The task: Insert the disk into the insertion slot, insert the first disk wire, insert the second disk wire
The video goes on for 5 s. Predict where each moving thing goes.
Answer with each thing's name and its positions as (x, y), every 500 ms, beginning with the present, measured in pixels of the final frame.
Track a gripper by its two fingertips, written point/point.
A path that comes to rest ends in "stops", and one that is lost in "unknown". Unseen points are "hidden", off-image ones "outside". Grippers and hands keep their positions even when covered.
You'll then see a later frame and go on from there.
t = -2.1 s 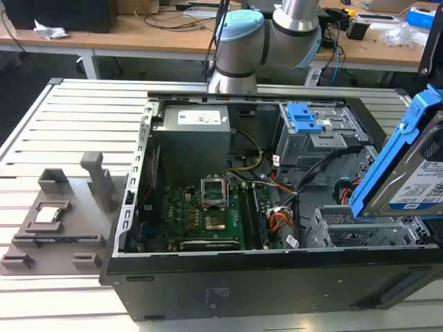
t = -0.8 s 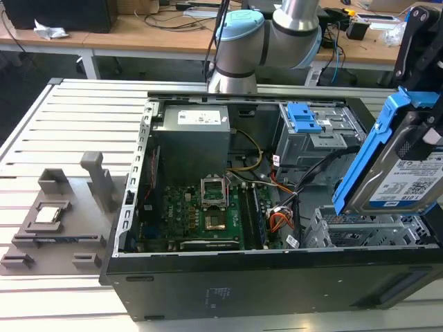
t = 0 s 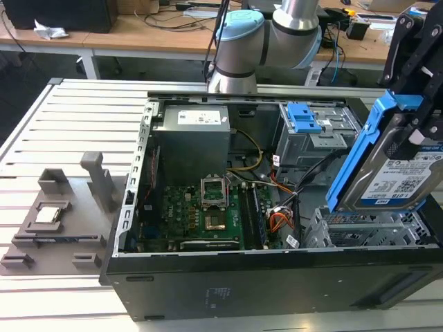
hard drive in blue caddy: (404, 158) (402, 159) (401, 161) (399, 163) (397, 166) (395, 168) (393, 169) (394, 169) (394, 171) (392, 174) (391, 176)
gripper: (387, 133)/(400, 151) (385, 135)/(398, 153) (384, 137)/(396, 155) (382, 139)/(395, 157) (381, 141)/(393, 159) (378, 145)/(390, 163) (375, 146)/(386, 164) (376, 145)/(387, 162) (375, 148)/(386, 165) (374, 151)/(385, 168) (374, 153)/(385, 170)

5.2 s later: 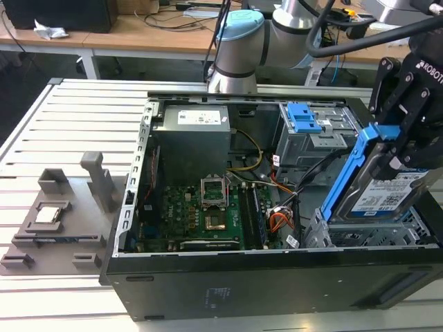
hard drive in blue caddy: (390, 177) (389, 181) (387, 183) (385, 185) (382, 189) (381, 190) (378, 193) (376, 195) (375, 196) (351, 230) (345, 239)
gripper: (373, 155)/(384, 171) (372, 157)/(383, 174) (370, 161)/(380, 178) (368, 164)/(378, 181) (366, 167)/(376, 183) (365, 169)/(375, 185) (364, 171)/(373, 187) (362, 173)/(371, 190) stops

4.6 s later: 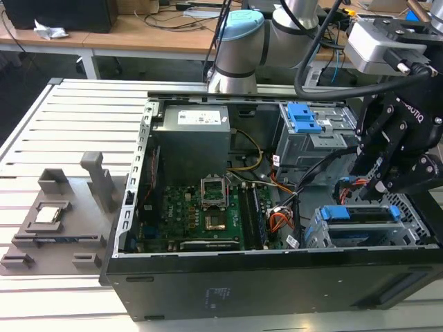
gripper: (362, 174)/(371, 191) (361, 172)/(372, 193) (363, 177)/(369, 188) (366, 182)/(366, 182) (366, 182)/(366, 182) (369, 182)/(369, 183) (379, 181)/(379, 182) (377, 187)/(378, 187) (376, 191)/(376, 192) (381, 194)/(381, 195) (382, 195)/(383, 195)

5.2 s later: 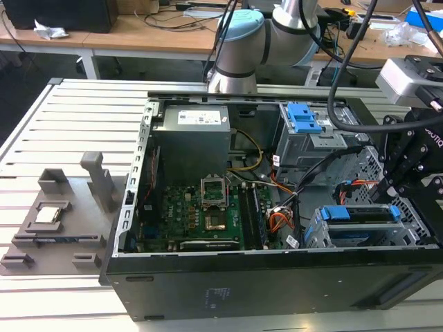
gripper: (382, 195)/(383, 195) (382, 195)/(383, 195) (381, 192)/(384, 198) (377, 185)/(386, 201) (373, 178)/(382, 193) (372, 179)/(384, 193) (372, 179)/(385, 194) (372, 180)/(386, 194) (372, 181)/(385, 195) (372, 180)/(386, 194) (376, 176)/(390, 190)

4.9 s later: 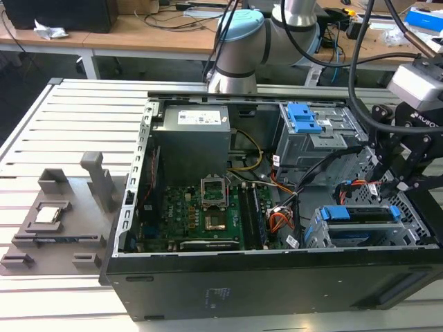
gripper: (376, 178)/(390, 191) (377, 172)/(390, 185) (380, 174)/(394, 187) (380, 177)/(395, 189) (381, 179)/(396, 191) (381, 179)/(396, 191) (386, 184)/(390, 187) (383, 184)/(387, 187) (383, 189)/(387, 192) (377, 195)/(381, 198) (377, 199)/(381, 202)

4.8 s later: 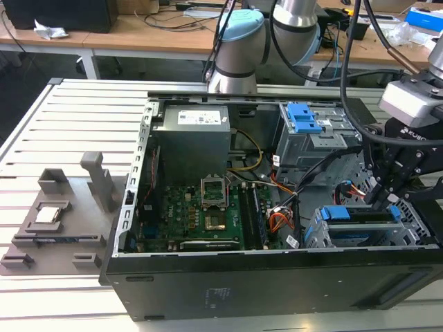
gripper: (377, 199)/(381, 202) (377, 199)/(381, 202) (375, 198)/(378, 201) (373, 197)/(376, 200) (372, 196)/(374, 200) (371, 195)/(373, 199) (370, 194)/(371, 198) (369, 193)/(370, 197) (368, 192)/(369, 196) stops

